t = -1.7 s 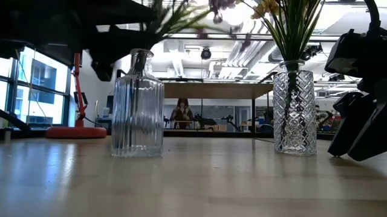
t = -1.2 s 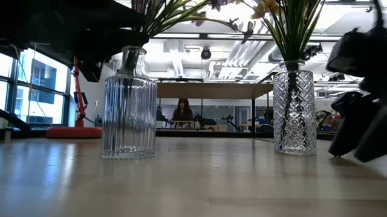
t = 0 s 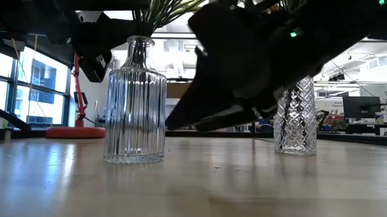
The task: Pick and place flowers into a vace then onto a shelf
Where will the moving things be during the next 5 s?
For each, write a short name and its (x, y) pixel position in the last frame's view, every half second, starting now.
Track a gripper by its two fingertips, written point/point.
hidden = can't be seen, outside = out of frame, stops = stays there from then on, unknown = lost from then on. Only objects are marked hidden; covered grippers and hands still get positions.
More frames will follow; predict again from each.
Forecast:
ribbed glass vase: (137, 107) (143, 107) (150, 108) (154, 108) (153, 107) (155, 109) (156, 106) (159, 104) (163, 105) (165, 105) (166, 105)
purple flower bouquet: (152, 19) (157, 21) (162, 22) (164, 23) (164, 20) (163, 24) (164, 18) (168, 12) (174, 10) (176, 11) (177, 12)
robot's left gripper: (151, 32)/(146, 3) (163, 37)/(159, 9) (166, 39)/(163, 11) (166, 38)/(163, 10) (151, 42)/(145, 9) (119, 111)/(109, 76) (100, 115)/(86, 66) (103, 79)/(90, 32) (100, 82)/(86, 35) (105, 70)/(92, 14) (105, 76)/(93, 21)
robot's right gripper: (174, 123)/(199, 128) (152, 96)/(179, 110) (140, 89)/(167, 104) (144, 98)/(168, 108) (148, 105)/(171, 113) (152, 108)/(174, 114) (152, 108)/(174, 115) (151, 91)/(172, 99) (147, 89)/(172, 100) (153, 96)/(176, 103) (193, 122)/(203, 116)

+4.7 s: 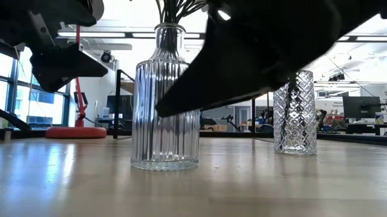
robot's left gripper: (105, 74)/(93, 20) (105, 76)/(93, 22) (108, 68)/(97, 9) (115, 66)/(110, 11) (116, 67)/(113, 12) (126, 56)/(131, 1) (128, 53)/outside (129, 52)/outside (128, 52)/outside (128, 53)/outside (119, 56)/(135, 29)
robot's right gripper: (162, 105)/(183, 108) (268, 137)/(253, 125) outside (364, 95)/(356, 88) outside/(385, 87) outside/(346, 12) outside/(383, 92) (345, 69)/(333, 72) (338, 101)/(331, 100) (323, 94)/(320, 91) (308, 85)/(309, 86)

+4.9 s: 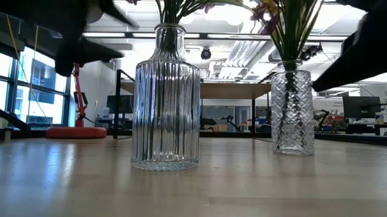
diamond-patterned glass vase: (292, 109) (289, 109) (285, 109) (281, 110) (277, 109) (276, 109) (277, 108) (279, 102) (280, 75) (282, 48) (268, 35)
yellow flower bouquet: (290, 33) (287, 33) (284, 33) (278, 34) (270, 35) (266, 36) (263, 36) (262, 34) (270, 21) (278, 7) (268, 3)
robot's left gripper: (127, 55)/(140, 22) (144, 60)/(157, 30) stops
robot's right gripper: (313, 86)/(312, 85) (315, 99)/(315, 95) (301, 89)/(304, 91) (277, 91)/(290, 92) (255, 115)/(277, 114) (252, 114)/(274, 112) (250, 109)/(268, 107) (253, 111)/(268, 111) (248, 96)/(262, 97) (252, 65)/(265, 68) (256, 28)/(267, 33)

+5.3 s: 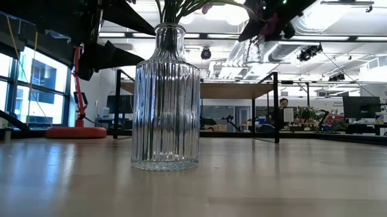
diamond-patterned glass vase: (254, 33) (236, 61) (237, 63) (238, 64) stops
yellow flower bouquet: (254, 5) (238, 24) (239, 25) stops
robot's left gripper: (145, 62)/(157, 30) (145, 62)/(157, 30) (145, 62)/(157, 30) (145, 62)/(157, 30) (145, 62)/(157, 30) (145, 62)/(157, 30) (145, 62)/(157, 30) (145, 62)/(157, 30) (145, 62)/(157, 30) (149, 55)/(155, 10) (91, 28)/outside
robot's right gripper: (241, 39)/(251, 42) (224, 62)/(234, 63) (222, 66)/(233, 67) (224, 68)/(235, 69) (227, 74)/(240, 72) (228, 76)/(242, 73) (237, 68)/(251, 66) (267, 51)/(275, 57) (305, 42)/(309, 57) (315, 53)/(314, 75) (323, 57)/(321, 84)

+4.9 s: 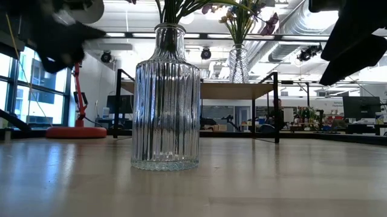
ribbed glass vase: (166, 105) (166, 105) (166, 105) (166, 105) (173, 106) (179, 107) (182, 108) (186, 108) (187, 110) (176, 76) (164, 41)
purple flower bouquet: (177, 12) (177, 12) (177, 12) (177, 12) (183, 16) (190, 21) (193, 24) (194, 25) (196, 33) (182, 21) (168, 9)
robot's left gripper: (111, 41)/outside (88, 89)/(52, 32) (134, 110)/(119, 94) (119, 103)/(115, 75) (133, 101)/(117, 86) (156, 102)/(170, 85) (169, 109)/(193, 96) (184, 127)/(215, 114) (192, 129)/(216, 124) (189, 116)/(213, 108) (170, 70)/(190, 54)
robot's right gripper: (323, 57)/(321, 84) (319, 58)/(321, 85) (329, 60)/(328, 88) (328, 64)/(326, 88) (324, 66)/(324, 88) (329, 67)/(330, 90) (350, 93)/(343, 117) (340, 101)/(336, 122) (326, 103)/(327, 122) (324, 106)/(325, 121) (321, 106)/(323, 121)

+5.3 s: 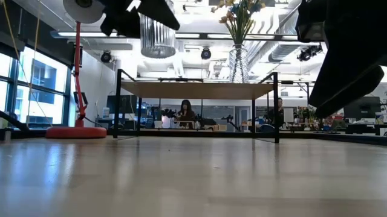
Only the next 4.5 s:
ribbed glass vase: (157, 20) (162, 28) (164, 46) (170, 62) (170, 62) (166, 60) (164, 63) (164, 65) stops
purple flower bouquet: (160, 1) (167, 4) (169, 12) (177, 22) (177, 22) (174, 20) (172, 23) stops
robot's left gripper: (161, 40)/(180, 26) (162, 38)/(180, 33) (162, 53)/(179, 47) (169, 58)/(179, 55) (167, 59)/(180, 56) (163, 58)/(179, 57) (160, 59)/(176, 58) (161, 60)/(176, 59) (161, 60)/(176, 59) (159, 52)/(174, 51)
robot's right gripper: (312, 103)/(317, 117) (303, 100)/(310, 113) (295, 96)/(303, 109) (292, 95)/(300, 106) (296, 98)/(303, 108) (299, 101)/(305, 109) (300, 102)/(306, 110) (300, 102)/(307, 110) (301, 102)/(307, 110) (305, 106)/(310, 112)

